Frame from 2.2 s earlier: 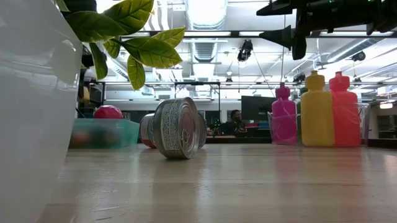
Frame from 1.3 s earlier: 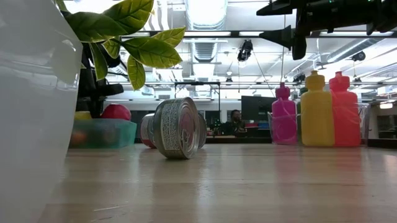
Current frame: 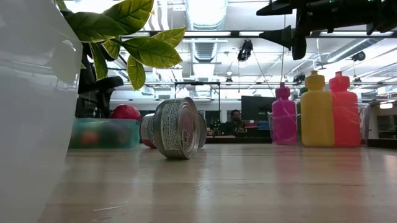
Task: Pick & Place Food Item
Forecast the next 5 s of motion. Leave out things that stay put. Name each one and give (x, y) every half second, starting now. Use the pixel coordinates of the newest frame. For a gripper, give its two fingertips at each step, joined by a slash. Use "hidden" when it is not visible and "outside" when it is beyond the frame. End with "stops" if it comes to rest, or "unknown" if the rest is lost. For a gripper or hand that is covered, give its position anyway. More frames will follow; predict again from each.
robot's left gripper: (83, 114)/(105, 110) (96, 90)/(114, 78) (111, 70)/(123, 55) (118, 78)/(135, 65) (127, 76)/(144, 64) (141, 87)/(160, 77) (149, 94)/(170, 92) (147, 109)/(166, 106) (149, 120)/(169, 119) (155, 119)/(167, 118) (157, 119)/(165, 118)

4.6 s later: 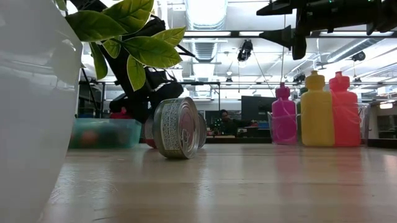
red-labelled tin can: (158, 131) (157, 124) (156, 118) (150, 104) (127, 68) hidden hidden hidden hidden hidden hidden
robot's left gripper: (156, 119)/(166, 118) (157, 119)/(166, 118) (157, 118)/(165, 118) (153, 91)/(161, 89) (111, 47)/(120, 41) (18, 6)/(37, 1) outside outside outside outside outside

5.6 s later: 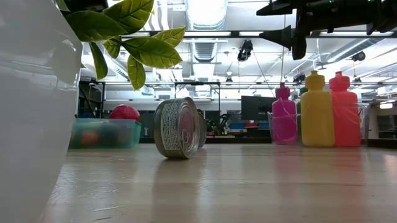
silver can with white text label: (177, 128) (177, 128) (177, 128) (183, 128) (193, 128) (204, 127) (208, 127) (204, 127) (196, 127) (193, 128) (198, 127)
robot's left gripper: (34, 49)/(69, 43) (95, 51)/(120, 43) (149, 58)/(172, 47) (172, 77)/(197, 64) (172, 93)/(198, 83) (173, 92)/(199, 82) (190, 62)/(212, 44) (222, 38)/(222, 39) (235, 30)/(222, 21) (227, 40)/(210, 30) (220, 55)/(202, 44)

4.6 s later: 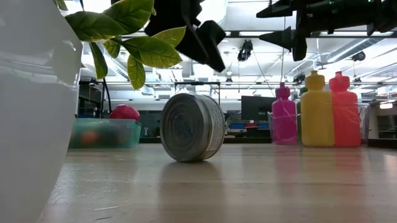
robot's left gripper: (223, 49)/(207, 39) (219, 55)/(202, 44) (212, 84)/(195, 77) (201, 106)/(186, 100) (200, 106)/(191, 102) stops

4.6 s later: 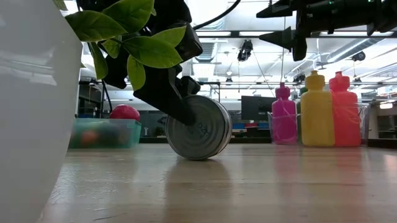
silver can with white text label: (198, 127) (199, 127) (199, 127) (200, 127) (200, 127) (205, 128) (206, 128) (206, 128) (206, 128) (206, 119) (172, 67)
robot's left gripper: (201, 107)/(191, 103) (201, 107)/(191, 103) (200, 107)/(192, 103) (201, 106)/(192, 103) (202, 105)/(194, 101) (204, 105)/(193, 99) (204, 105)/(195, 100) (203, 105)/(195, 101) (203, 105)/(195, 101) (203, 97)/(195, 93) (170, 54)/(167, 43)

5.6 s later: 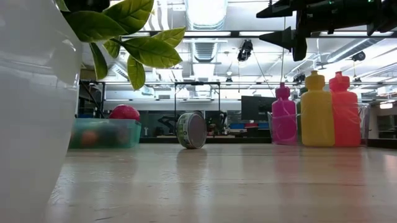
robot's left gripper: (87, 36)/(92, 21) outside outside outside outside outside outside outside outside outside outside

